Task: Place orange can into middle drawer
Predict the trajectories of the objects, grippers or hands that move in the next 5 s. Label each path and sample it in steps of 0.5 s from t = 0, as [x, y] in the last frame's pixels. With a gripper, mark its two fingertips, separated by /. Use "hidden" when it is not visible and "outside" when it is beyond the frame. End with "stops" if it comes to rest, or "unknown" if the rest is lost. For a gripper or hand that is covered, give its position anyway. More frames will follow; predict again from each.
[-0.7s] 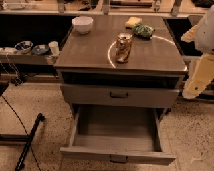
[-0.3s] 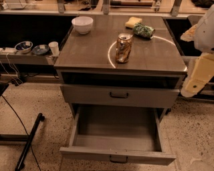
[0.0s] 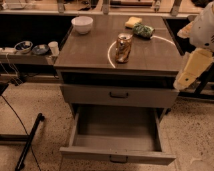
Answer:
orange can: [124, 48] [124, 48] [124, 48] [124, 48] [124, 48] [124, 48] [124, 48] [124, 48] [124, 48] [126, 47] [134, 52]
robot gripper: [177, 87]/[179, 34] [168, 69]/[177, 29] [155, 57]/[169, 24] [139, 50]/[156, 18] [124, 42]/[143, 13] [116, 42]/[133, 18] [114, 45]/[130, 24] [115, 46]/[129, 30] [116, 44]/[124, 33] [119, 41]/[123, 34] [129, 49]/[132, 37]

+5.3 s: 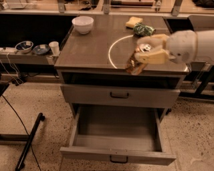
orange can: [139, 59] [148, 62] [142, 80] [138, 101] [136, 108] [134, 117] [129, 135] [126, 134] [118, 135] [111, 135] [107, 135]
robot gripper: [136, 57]/[138, 42] [145, 61]/[148, 46] [139, 79]/[141, 65] [134, 101]/[135, 88] [132, 108]/[133, 95] [130, 117]/[131, 104] [125, 135]/[126, 123] [123, 134]/[124, 123] [115, 135]/[117, 125] [107, 135]/[110, 125] [100, 138]/[105, 126]

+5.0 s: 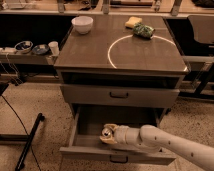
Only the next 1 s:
robot gripper: [100, 138]/[105, 126] [100, 142]/[107, 123] [99, 145]/[109, 120]

